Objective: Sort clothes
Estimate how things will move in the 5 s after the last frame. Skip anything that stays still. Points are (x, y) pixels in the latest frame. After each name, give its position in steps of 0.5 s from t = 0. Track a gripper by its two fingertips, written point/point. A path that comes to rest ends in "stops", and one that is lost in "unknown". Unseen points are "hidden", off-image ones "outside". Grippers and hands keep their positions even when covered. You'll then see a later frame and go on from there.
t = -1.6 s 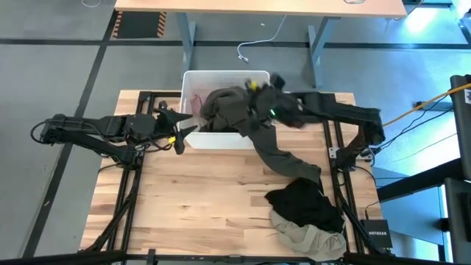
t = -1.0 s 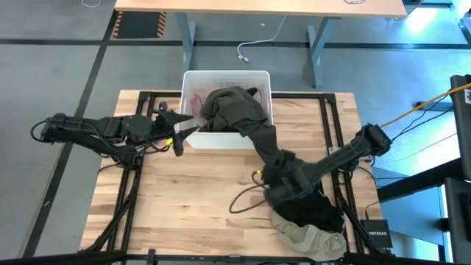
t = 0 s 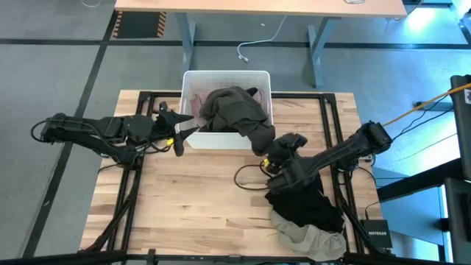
dark grey garment: (249, 124) (240, 117) (230, 109) (230, 109) (230, 109) (230, 109) (230, 109) (230, 109) (230, 109) (230, 109) hidden
black garment: (305, 203) (305, 203) (305, 203) (305, 203) (305, 203) (306, 202) (307, 200) (286, 196) (251, 163) (237, 111) (233, 103)
beige garment: (309, 233) (309, 233) (309, 233) (309, 233) (309, 233) (309, 232) (310, 232) (303, 228) (286, 223) (278, 220) (278, 220)
robot's right gripper: (277, 142)/(277, 141) (265, 90)/(265, 90) (237, 77)/(239, 75) (252, 106)/(259, 96) (276, 186)/(279, 173) (297, 213)/(300, 202) (298, 205)/(299, 199) (284, 197)/(284, 196) (258, 160)/(258, 158) (255, 60)/(257, 58) (230, 50)/(231, 49)

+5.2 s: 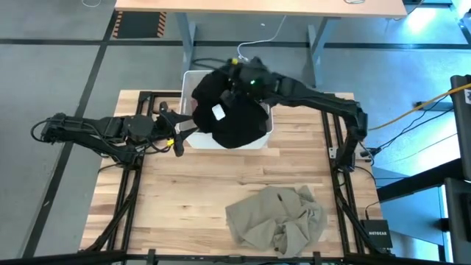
beige garment: (278, 220) (278, 220) (278, 220) (278, 220) (278, 220) (277, 220) (276, 220) (265, 213) (258, 213) (250, 212) (240, 179)
robot's right gripper: (226, 73)/(228, 71) (233, 93)/(242, 82) (233, 140)/(238, 125) (230, 111)/(238, 100) (239, 131)/(245, 116) (278, 212)/(280, 195) (303, 231)/(301, 215) (281, 219)/(281, 205) (272, 205)/(275, 193) (267, 201)/(268, 200) (245, 204)/(245, 202)

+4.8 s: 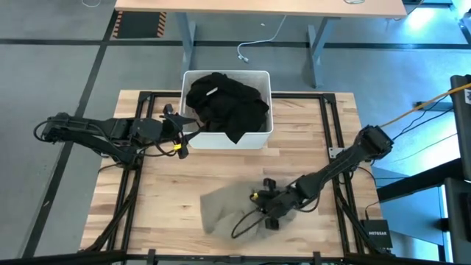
beige garment: (246, 211) (232, 130) (226, 88) (228, 100) (224, 102) stops
robot's left gripper: (197, 121)/(201, 131) (198, 119)/(203, 128) (189, 102)/(194, 112) (185, 106)/(190, 115) (185, 110)/(190, 119) (185, 111)/(190, 120) (177, 129)/(178, 136) (175, 142)/(175, 143) (177, 148)/(177, 148) (177, 148)/(177, 148) (181, 142)/(181, 142)
robot's right gripper: (255, 209)/(255, 207) (236, 161)/(237, 158) (235, 71)/(237, 69) (234, 106)/(235, 104) (228, 111)/(232, 106) (235, 108)/(241, 97) (242, 145)/(243, 131) (273, 148)/(273, 148) (283, 157)/(283, 157) (292, 153)/(292, 152) (292, 156)/(292, 155)

